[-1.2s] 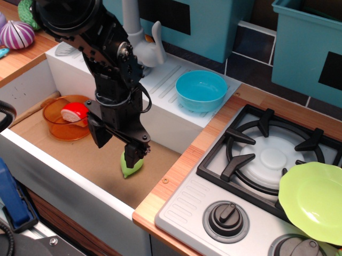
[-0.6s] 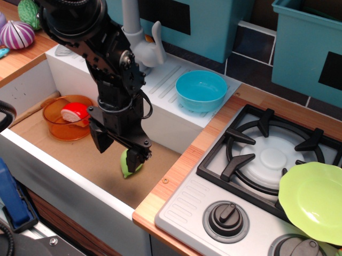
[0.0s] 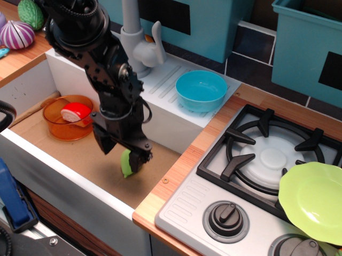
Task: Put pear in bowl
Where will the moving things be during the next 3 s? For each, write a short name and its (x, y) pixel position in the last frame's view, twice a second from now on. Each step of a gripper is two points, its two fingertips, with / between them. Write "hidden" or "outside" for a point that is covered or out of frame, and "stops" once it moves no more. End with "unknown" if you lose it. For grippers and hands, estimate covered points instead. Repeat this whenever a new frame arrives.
green toy pear: (131, 162) (131, 162) (132, 162) (130, 166) (126, 140) (149, 111) (172, 82)
black robot gripper: (106, 154)/(135, 172) (115, 148)/(143, 164) (118, 157)/(144, 172) (119, 166)/(141, 178) (113, 140)/(136, 155) (136, 110)/(158, 128) (158, 81)/(180, 100)

